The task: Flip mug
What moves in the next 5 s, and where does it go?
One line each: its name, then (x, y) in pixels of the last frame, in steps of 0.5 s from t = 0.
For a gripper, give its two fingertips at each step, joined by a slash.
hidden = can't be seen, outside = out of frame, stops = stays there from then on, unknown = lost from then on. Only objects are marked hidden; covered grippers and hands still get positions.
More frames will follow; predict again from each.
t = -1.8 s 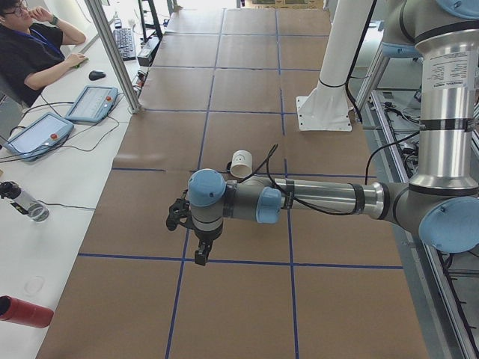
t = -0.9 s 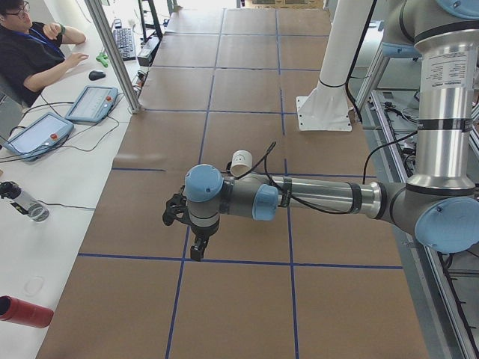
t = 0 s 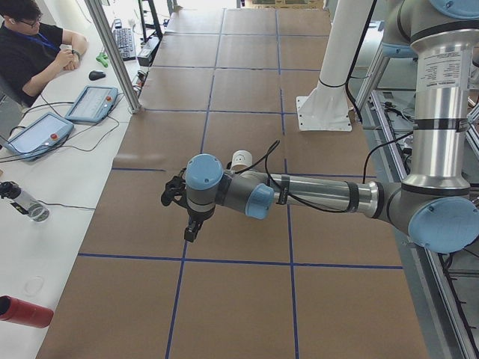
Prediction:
white mug with black handle: (240, 164) (240, 164) (240, 164) (240, 164) (240, 164) (240, 164) (242, 159) (245, 153) hidden hidden hidden
robot's left gripper: (194, 233)/(205, 210) (207, 203)/(213, 181) (218, 186)/(223, 166) (225, 171)/(228, 152) (237, 172)/(239, 152) (242, 169)/(245, 151) (249, 161)/(250, 154) (247, 144)/(247, 143) (244, 129)/(244, 128) (242, 112)/(242, 111) (249, 96)/(248, 95)

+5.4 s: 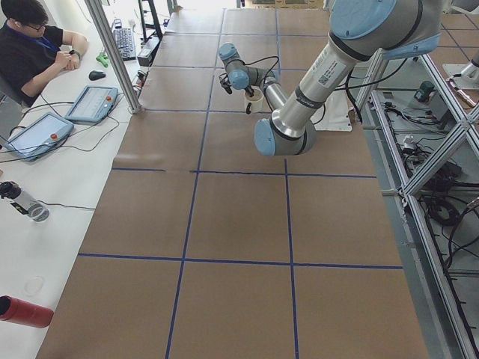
robot's left gripper: (252, 97)/(252, 96) (250, 100)/(250, 99) (250, 102)/(250, 101) (252, 106)/(249, 98) (249, 96)/(244, 84) (238, 105)/(236, 91) (216, 143)/(220, 128) (205, 198)/(214, 180) (211, 253)/(221, 229) (215, 260)/(224, 235) (218, 256)/(226, 230)

